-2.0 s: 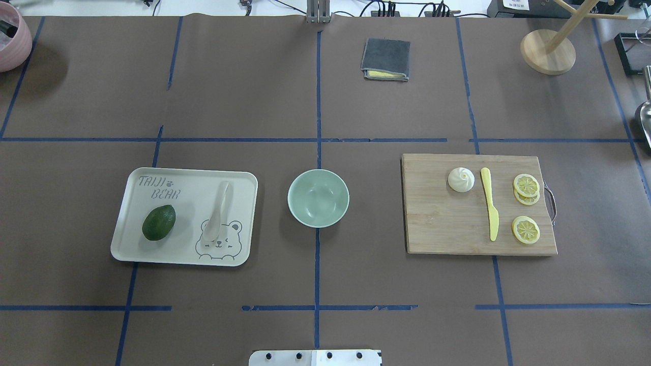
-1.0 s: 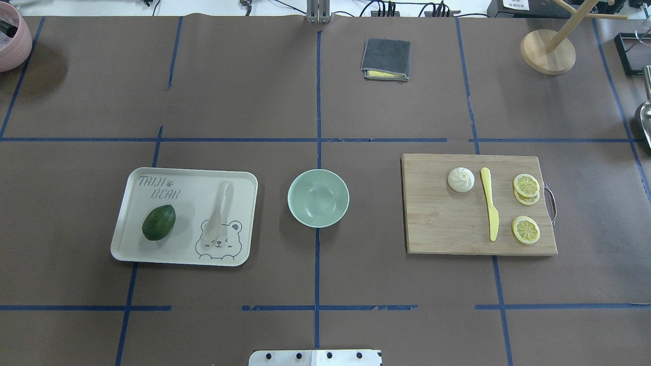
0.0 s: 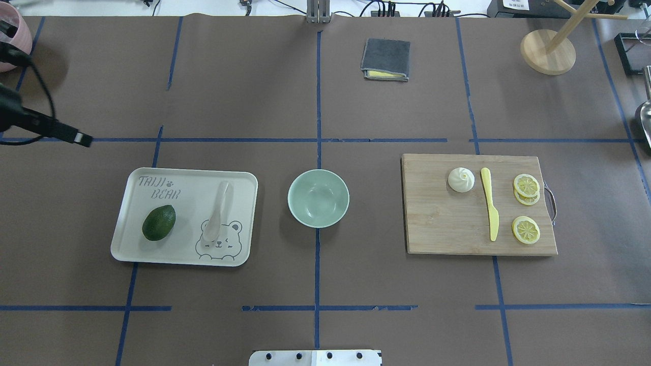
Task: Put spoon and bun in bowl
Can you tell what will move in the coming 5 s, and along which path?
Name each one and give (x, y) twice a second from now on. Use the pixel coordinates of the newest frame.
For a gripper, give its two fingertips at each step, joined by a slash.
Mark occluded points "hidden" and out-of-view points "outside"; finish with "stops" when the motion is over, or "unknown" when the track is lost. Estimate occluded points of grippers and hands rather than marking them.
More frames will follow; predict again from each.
white ceramic spoon: (217, 211) (217, 211) (217, 211) (217, 211) (217, 211) (220, 209) (242, 189) (287, 167) (307, 174) (320, 187) (321, 189)
robot's left gripper: (61, 132)/(89, 143) (163, 151)/(197, 158) (200, 183)/(234, 191) (207, 196)/(235, 203) (212, 198)/(231, 203) (218, 200)/(224, 201) (244, 178)/(251, 179) (291, 150)/(298, 150) (309, 158)/(316, 159) (303, 163)/(320, 165) (253, 137)/(289, 141)
robot's right gripper: outside outside outside outside outside outside outside outside outside outside (623, 138)/outside

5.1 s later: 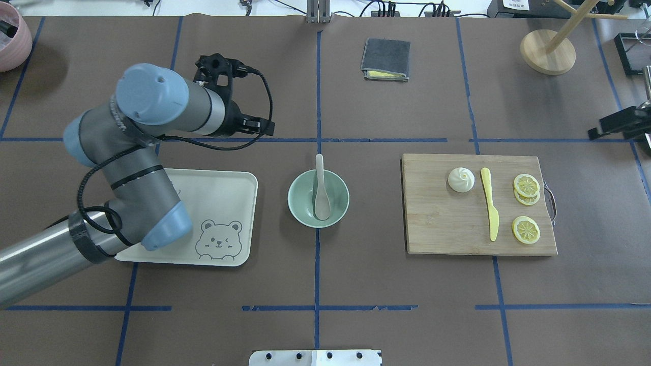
white steamed bun: (461, 180) (461, 180) (461, 180) (461, 180) (461, 180) (461, 180) (442, 169) (402, 178) (356, 196) (314, 210) (304, 205)
robot's left gripper: (234, 125)/(269, 131) (193, 110)/(228, 120) (193, 111)/(228, 120) (191, 112)/(226, 121) (190, 112)/(225, 121) (190, 112)/(225, 121) (184, 111)/(220, 121) (168, 117)/(205, 128) (166, 118)/(203, 128) (165, 119)/(202, 129) (127, 120)/(163, 135)
robot's right gripper: (591, 136)/(624, 136) (484, 154)/(518, 157) (447, 167)/(483, 168) (443, 178)/(478, 177) (445, 180)/(477, 179) (449, 180)/(468, 179) (437, 170)/(448, 170) (382, 164)/(395, 166) (319, 187)/(334, 191) (305, 187)/(337, 196) (359, 162)/(398, 171)

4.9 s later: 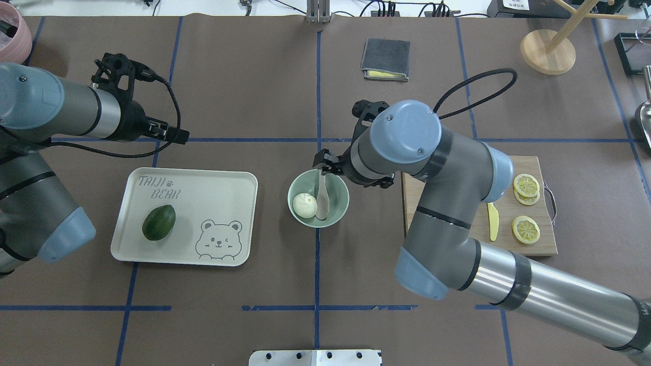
robot's left gripper: (147, 123)/(183, 135) (37, 100)/(72, 122) outside outside outside outside outside outside outside stops
robot's right gripper: (329, 170)/(368, 181) (467, 145)/(507, 149) (626, 136)/outside outside outside (647, 150)/outside (642, 148)/outside (639, 138)/outside outside outside outside

